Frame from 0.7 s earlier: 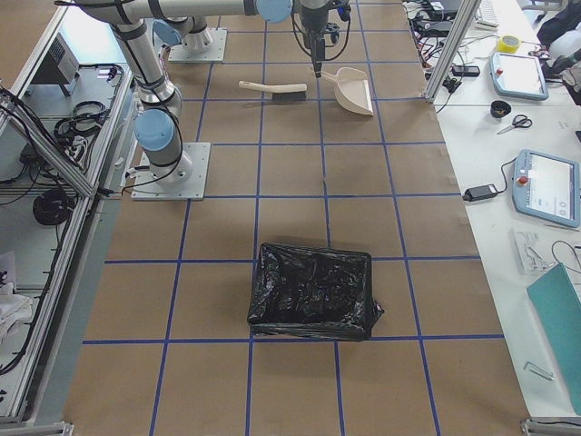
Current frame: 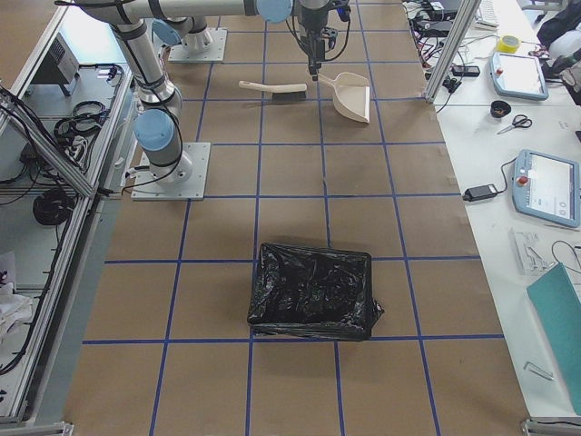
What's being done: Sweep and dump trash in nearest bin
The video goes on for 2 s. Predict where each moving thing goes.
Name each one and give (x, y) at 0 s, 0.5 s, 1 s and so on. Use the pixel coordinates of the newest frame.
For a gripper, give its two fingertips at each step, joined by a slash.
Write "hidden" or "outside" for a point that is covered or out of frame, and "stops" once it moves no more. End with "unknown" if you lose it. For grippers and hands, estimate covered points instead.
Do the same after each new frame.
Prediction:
robot's left gripper: (315, 76)/(314, 81) (312, 69)/(310, 81) (315, 47)/(316, 60) (317, 3)/(319, 14) outside

